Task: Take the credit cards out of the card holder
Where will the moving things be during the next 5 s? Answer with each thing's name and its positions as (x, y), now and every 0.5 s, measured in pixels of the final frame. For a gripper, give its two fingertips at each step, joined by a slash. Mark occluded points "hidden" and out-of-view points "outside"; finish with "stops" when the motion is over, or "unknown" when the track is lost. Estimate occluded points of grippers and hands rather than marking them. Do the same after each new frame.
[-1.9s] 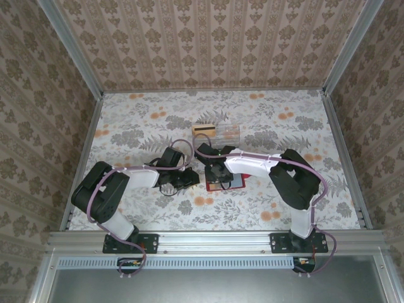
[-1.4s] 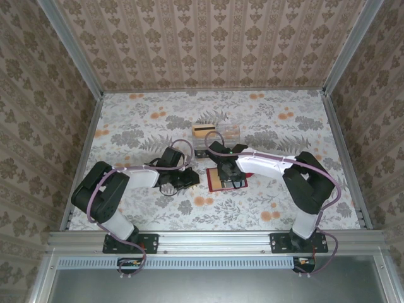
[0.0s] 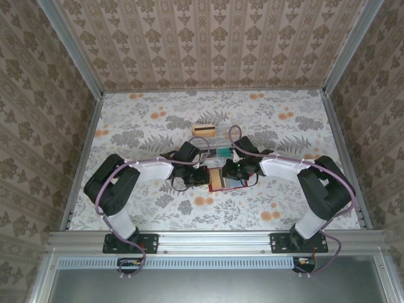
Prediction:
gold credit card: (217, 179) (217, 179) (217, 179) (217, 179) (219, 178) (220, 178) (220, 178) (220, 178) (225, 178) stops
robot's right gripper: (223, 175)/(225, 175) (223, 178)/(226, 178) (223, 178)/(226, 179) (223, 178)/(226, 179) (226, 178)/(227, 178) (228, 177)/(231, 178) (225, 177)/(229, 178) (226, 177)/(226, 178) (235, 177)/(236, 177) (233, 178)/(237, 179) (232, 177)/(233, 178)

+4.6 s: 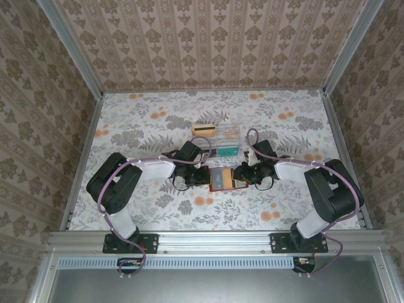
gold credit card: (229, 178) (227, 176) (234, 174) (238, 165) (225, 152) (213, 139) (205, 131) stops
robot's left gripper: (209, 183)/(209, 183) (209, 183)/(209, 183) (209, 183)/(209, 183) (203, 174)/(206, 174) (160, 152)/(177, 143) (149, 160)/(165, 151) (148, 163)/(165, 153) (148, 163)/(165, 154) stops
robot's right gripper: (233, 178)/(236, 179) (232, 177)/(233, 178) (241, 175)/(242, 176) (244, 163)/(244, 163) (226, 143)/(226, 143) (214, 131)/(214, 131) (209, 129)/(209, 129) stops

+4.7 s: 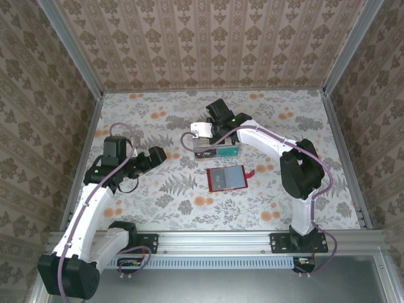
robot's left gripper: (148, 166)/(164, 156) (148, 166)/(164, 156) (148, 166)/(164, 156) (147, 166)/(164, 156) (147, 167)/(163, 156) (148, 167)/(164, 157) (172, 167)/(182, 161) (202, 175)/(204, 174) (213, 178)/(213, 178) (215, 180)/(215, 180) (219, 181)/(220, 181)
robot's right gripper: (208, 133)/(208, 133) (208, 129)/(208, 129) (208, 128)/(208, 127) (208, 130)/(208, 129) (207, 131)/(207, 124) (207, 126)/(209, 119) (220, 121)/(222, 120) (239, 172)/(241, 172) (243, 178)/(245, 178) stops

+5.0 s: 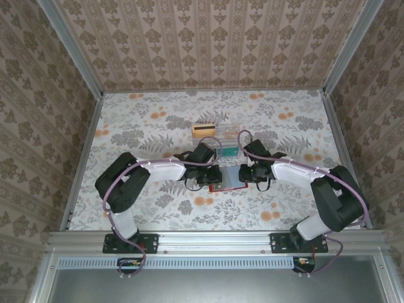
robot's left gripper: (219, 181)/(220, 181) (225, 179)/(226, 179) (225, 178)/(227, 178) (224, 172)/(226, 171) (218, 178)/(220, 177) (219, 178)/(220, 178) (212, 176)/(213, 176) (204, 177)/(206, 177) stops
robot's right gripper: (242, 177)/(246, 178) (237, 174)/(245, 175) (230, 182)/(237, 183) (235, 182)/(242, 182) (242, 179)/(249, 179) (245, 171)/(254, 171) (226, 174)/(236, 172) (220, 181)/(232, 178) (221, 185)/(232, 181) (227, 182)/(235, 178) (242, 176)/(252, 173)

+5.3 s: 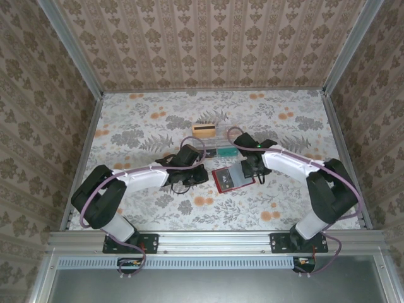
black credit card: (225, 180) (225, 179) (226, 179) (226, 179) (228, 179) (231, 177) (236, 174) (241, 172) (239, 161) (220, 154) (205, 154)
robot's left gripper: (205, 179)/(206, 178) (216, 180)/(216, 180) (218, 182)/(218, 182) (218, 182)/(218, 182) (217, 182)/(217, 182) (217, 182)/(217, 182) (217, 182)/(217, 182) (216, 182)/(216, 182) (206, 173)/(215, 171) (158, 156)/(175, 147) (138, 167)/(155, 155)
robot's right gripper: (250, 173)/(260, 171) (232, 169)/(236, 169) (230, 176)/(233, 176) (230, 179)/(232, 179) (235, 177)/(235, 177) (231, 177)/(236, 178) (232, 177)/(232, 177) (243, 170)/(244, 170) (248, 161)/(248, 161) (222, 150)/(222, 150) (207, 155)/(207, 155)

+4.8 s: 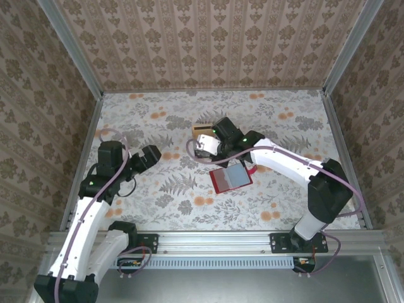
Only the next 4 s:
robot's left gripper: (141, 163)/(158, 152) (137, 170)/(154, 158) (136, 170)/(153, 158) (136, 171)/(153, 160) (137, 173)/(154, 161) (137, 174)/(154, 162) (137, 172)/(156, 162) (110, 156)/(133, 149) (112, 156)/(134, 152)
robot's right gripper: (212, 155)/(212, 154) (207, 154)/(207, 153) (207, 154)/(207, 153) (207, 154)/(207, 153) (207, 153)/(207, 146) (208, 148)/(210, 138) (230, 138)/(251, 125) (272, 140)/(297, 140) (277, 137)/(300, 140)

